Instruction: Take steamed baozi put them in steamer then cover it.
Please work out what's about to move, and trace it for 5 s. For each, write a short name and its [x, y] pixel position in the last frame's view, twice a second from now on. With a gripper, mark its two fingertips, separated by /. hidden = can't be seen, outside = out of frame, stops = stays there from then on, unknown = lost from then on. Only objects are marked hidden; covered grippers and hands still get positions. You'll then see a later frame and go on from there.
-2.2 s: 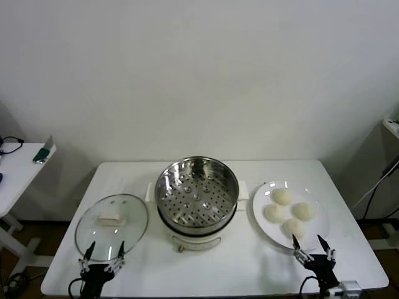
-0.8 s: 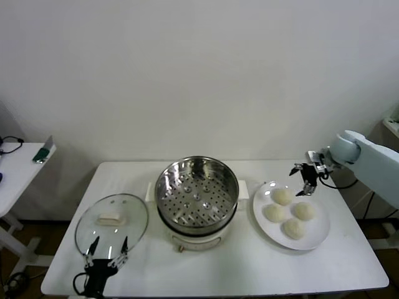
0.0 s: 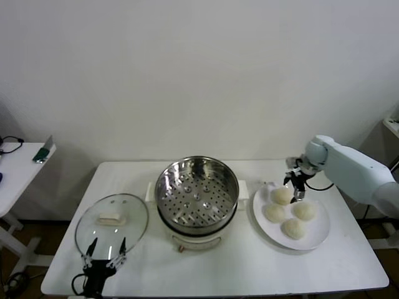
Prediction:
white baozi: [282, 196] [280, 194] [277, 188] [238, 177] [206, 170] [201, 179] [197, 179] stops
robot's right gripper: [286, 186]/[291, 204] [283, 187]/[287, 202] [278, 171]/[284, 186] [222, 139]/[239, 153] [198, 170]/[218, 176] [194, 174]/[212, 179] [188, 173]/[208, 180] [227, 143]/[246, 157] [280, 170]/[290, 190] [276, 194]/[282, 215] [276, 201]/[282, 221]

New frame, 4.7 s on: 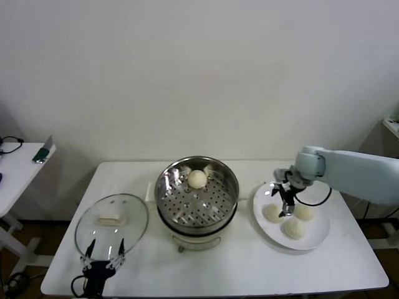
white baozi: [274, 212] [274, 212] [274, 212] [253, 173] [195, 163] [179, 187] [177, 193] stops
robot's left gripper: [94, 239]/[122, 238] [95, 239]/[122, 238] [95, 238]/[122, 237] [98, 234]/[126, 234] [98, 232]/[126, 231] [99, 233]/[126, 232] [99, 231]/[127, 231] [102, 229]/[129, 229] [101, 232]/[128, 231] stops
robot's right gripper: [275, 198]/[281, 219] [276, 203]/[281, 222] [276, 200]/[280, 215] [249, 152]/[253, 168] [190, 159]/[194, 176] [180, 182]/[184, 198] [182, 177]/[188, 200] [255, 169]/[264, 192] [292, 202]/[301, 225] [292, 213]/[300, 235] [293, 218]/[300, 236]

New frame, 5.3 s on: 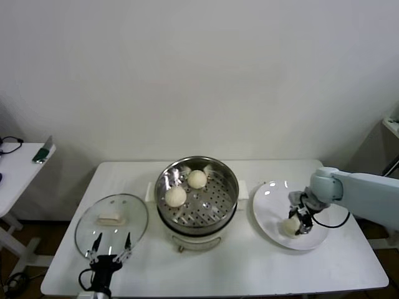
white baozi: [291, 227] [271, 205] [224, 196] [199, 206] [195, 215] stops
white baozi: hidden [304, 211] [304, 211] [304, 211] [304, 211] [304, 211] [304, 211] [304, 211] [303, 211] [298, 197] [269, 184]
robot's right gripper: [292, 218]/[298, 235] [271, 175]/[282, 190] [209, 172]/[229, 183] [190, 206]/[210, 212] [185, 212]/[209, 219] [225, 164]/[247, 178] [297, 167]/[310, 188] [307, 192]/[315, 213] [305, 200]/[311, 219] [302, 197]/[306, 213] [268, 145]/[272, 161]

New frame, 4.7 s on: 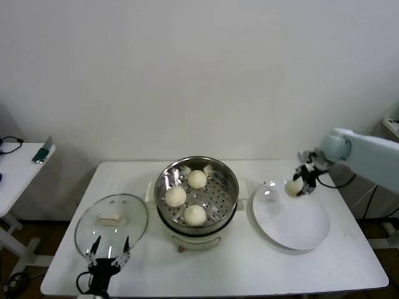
white baozi: [294, 188] [252, 181] [217, 178] [214, 189] [213, 195] stops
robot's left gripper: [100, 236]/[127, 235] [100, 233]/[127, 233] [96, 234]/[124, 233] [97, 232]/[124, 232] [97, 232]/[124, 232] [94, 227]/[122, 228] [90, 219]/[118, 222] [71, 210]/[99, 216] [87, 214]/[100, 226] [100, 212]/[107, 225] [102, 204]/[106, 216]
robot's right gripper: [295, 179]/[299, 194] [243, 143]/[247, 159] [220, 174]/[224, 191] [216, 185]/[221, 203] [213, 171]/[218, 193] [228, 128]/[220, 149] [271, 131]/[253, 144] [308, 191]/[286, 197] [323, 217]/[299, 221] [328, 222]/[303, 226] [330, 225]/[304, 228]

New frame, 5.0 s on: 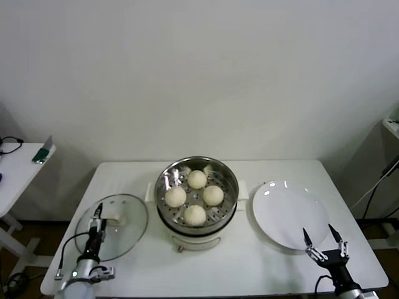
glass lid with white handle: [112, 227] [112, 227] [107, 226] [88, 214] [111, 199] [134, 184] [173, 181] [198, 185] [200, 190] stops
robot's left gripper: [102, 204]/[106, 216] [103, 208]/[105, 214] [101, 209]/[102, 210] [82, 196]/[83, 197] [73, 173]/[75, 175] [108, 160]/[110, 162] [158, 156]/[159, 158] [188, 161]/[188, 163] [189, 166]/[190, 168] [188, 169]/[189, 171] [188, 169]/[188, 171]
robot's right gripper: [330, 225]/[304, 228] [326, 226]/[300, 230] [324, 228]/[298, 231] [323, 227]/[298, 232] [323, 227]/[297, 232] [320, 227]/[295, 231] [319, 225]/[294, 230] [321, 225]/[297, 229] [323, 225]/[298, 229] stops

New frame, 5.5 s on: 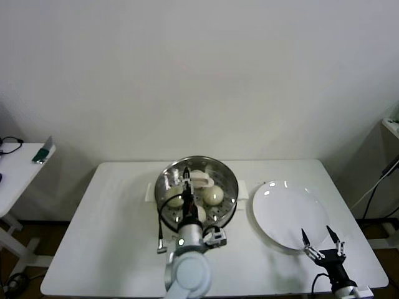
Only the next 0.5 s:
robot's left gripper: [187, 169]/[189, 178] [174, 162]/[184, 179]

